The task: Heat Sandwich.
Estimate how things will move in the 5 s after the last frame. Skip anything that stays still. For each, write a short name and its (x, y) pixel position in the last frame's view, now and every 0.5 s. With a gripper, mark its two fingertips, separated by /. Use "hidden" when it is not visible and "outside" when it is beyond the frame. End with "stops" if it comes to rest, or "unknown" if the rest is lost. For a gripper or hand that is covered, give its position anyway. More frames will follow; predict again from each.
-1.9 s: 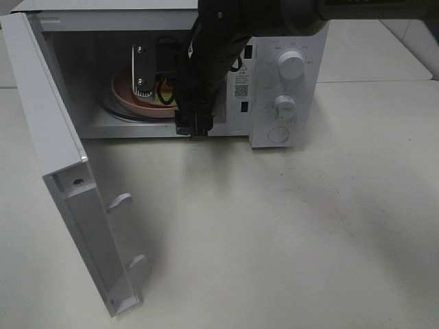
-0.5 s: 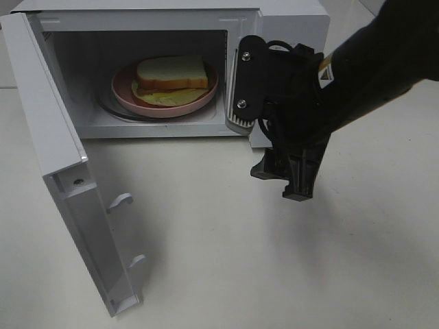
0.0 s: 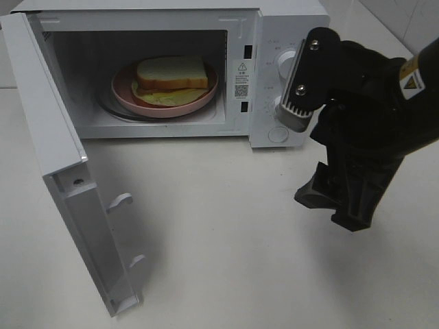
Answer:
right gripper: (298, 199)/(316, 169) (361, 233)/(388, 199) outside outside outside outside outside outside outside outside outside

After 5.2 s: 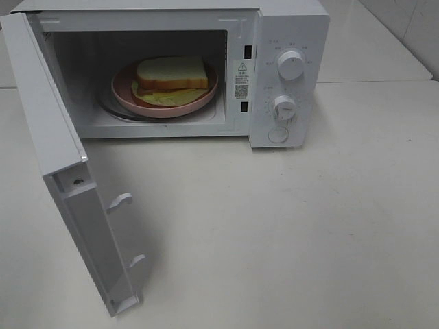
microwave door: (69, 159) (69, 159) (69, 159) (69, 159) (69, 159) (69, 159) (95, 146) (126, 123) (138, 102) (141, 91) (141, 85)
left gripper: outside outside outside outside outside (19, 112)/(23, 120) (49, 109)/(54, 116) (94, 101)/(100, 108) (139, 89)/(145, 94) (169, 72)/(176, 76) (190, 64)/(197, 67)

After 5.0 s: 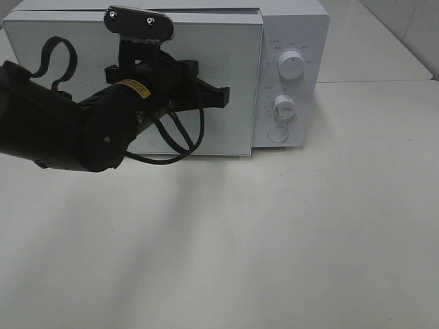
left gripper: (190, 64)/(197, 67) (219, 64)/(226, 67) (228, 65)/(235, 68) (228, 65)/(236, 68) (223, 85)/(230, 89) (216, 134)/(224, 135) (209, 204)/(217, 197) (142, 202)/(151, 193) (58, 182)/(67, 172) outside outside

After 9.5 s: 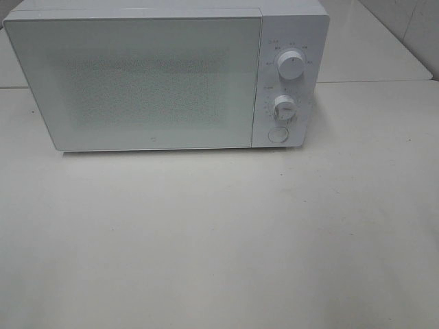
right gripper: outside outside (413, 93)/(433, 82) (380, 100)/(405, 91) (331, 117)/(360, 116) (298, 125)/(331, 126) (283, 118)/(318, 119) (272, 114)/(307, 116) (263, 110)/(297, 111) (259, 110)/(294, 110) (258, 109)/(293, 110)

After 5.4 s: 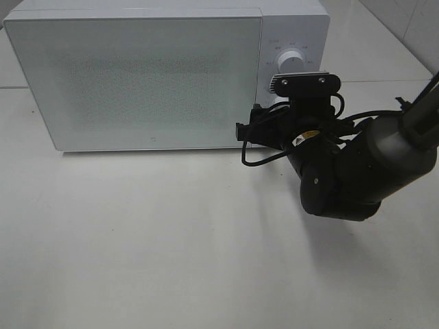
right gripper: (257, 109)/(292, 110) (272, 107)/(292, 108) (272, 107)/(292, 108) (275, 104)/(292, 111) (278, 101)/(292, 113) (282, 97)/(287, 117) (287, 97)/(282, 118) (287, 97)/(281, 118) (286, 95)/(280, 121) (284, 91)/(275, 129) (285, 98)/(279, 142)

